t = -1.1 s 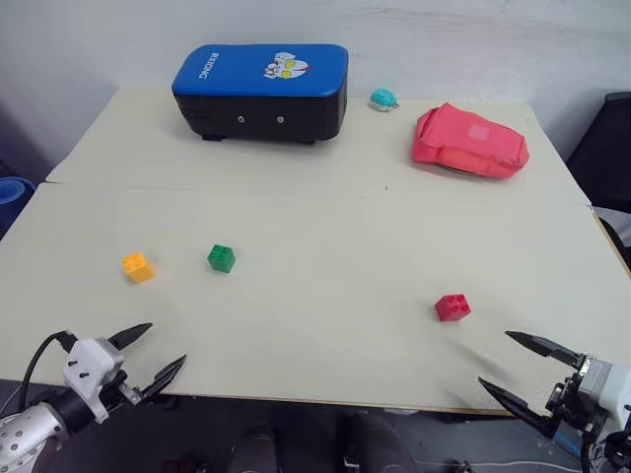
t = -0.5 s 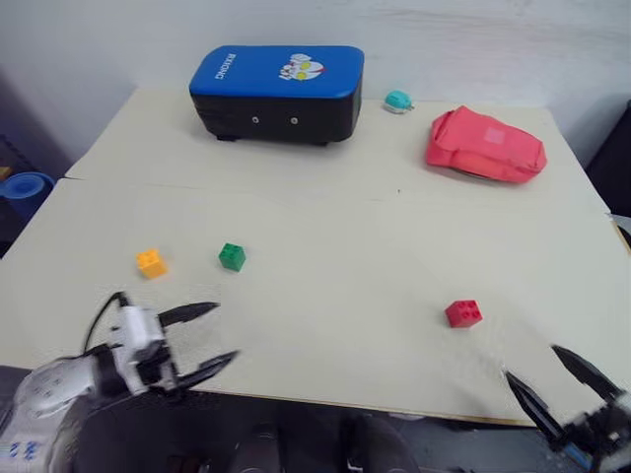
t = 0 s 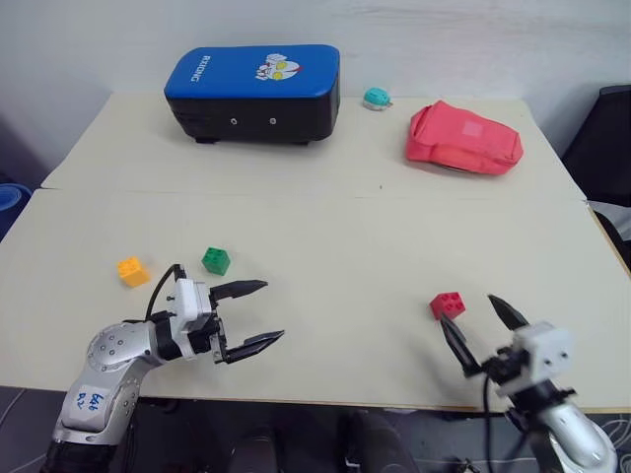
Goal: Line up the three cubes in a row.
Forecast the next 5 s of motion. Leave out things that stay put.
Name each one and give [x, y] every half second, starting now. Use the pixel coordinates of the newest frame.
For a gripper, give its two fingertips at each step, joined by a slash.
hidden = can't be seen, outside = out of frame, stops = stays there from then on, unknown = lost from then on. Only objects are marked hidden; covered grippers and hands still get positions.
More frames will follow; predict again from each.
red toy brick: [448, 305] [451, 303] [416, 301] [375, 316] [371, 316] [376, 317] [378, 317] stops
green toy brick: [216, 261] [220, 259] [219, 259] [220, 259] [214, 261] [219, 259] [223, 258] [237, 271] [276, 302] [318, 331] [320, 316]
yellow toy brick: [133, 271] [137, 268] [137, 268] [136, 268] [130, 271] [136, 268] [140, 266] [139, 266] [143, 264] stops
left gripper: [268, 284]/[285, 331] [270, 282]/[286, 329] [263, 293]/[283, 339] [248, 306]/[272, 350] [231, 311]/[260, 351] [146, 292]/[193, 306] [173, 248]/[216, 252] [230, 258]/[258, 266] [280, 292]/[286, 315] [324, 321]/[321, 346] [326, 306]/[323, 330]
right gripper: [488, 295]/[441, 313] [458, 277]/[428, 285] [409, 278]/[398, 292] [359, 291]/[358, 320] [360, 273]/[360, 323] [407, 264]/[396, 313] [421, 259]/[405, 307] [419, 260]/[402, 309] [431, 277]/[415, 329] [448, 307]/[432, 363] [455, 317]/[438, 373]

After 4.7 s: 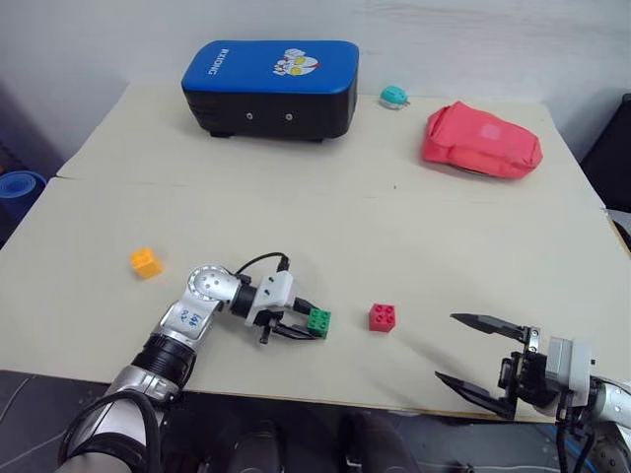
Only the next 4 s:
green toy brick: [318, 323] [321, 310] stops
yellow toy brick: [146, 262] [145, 263] [143, 265] [144, 264] [146, 262] [144, 262] [155, 243] [209, 277] [252, 310]
left gripper: [323, 313]/[320, 338] [328, 302]/[325, 325] [309, 289]/[308, 327] [225, 283]/[241, 306] [98, 281]/[141, 272] [108, 260]/[147, 249] [144, 237]/[174, 236] [212, 270]/[222, 286] [262, 299]/[260, 325]
right gripper: [451, 315]/[435, 371] [457, 317]/[440, 373] [451, 316]/[434, 372] [431, 301]/[416, 358] [402, 277]/[391, 336] [397, 285]/[387, 342] [402, 300]/[393, 356] [423, 305]/[413, 361] [441, 314]/[429, 370]

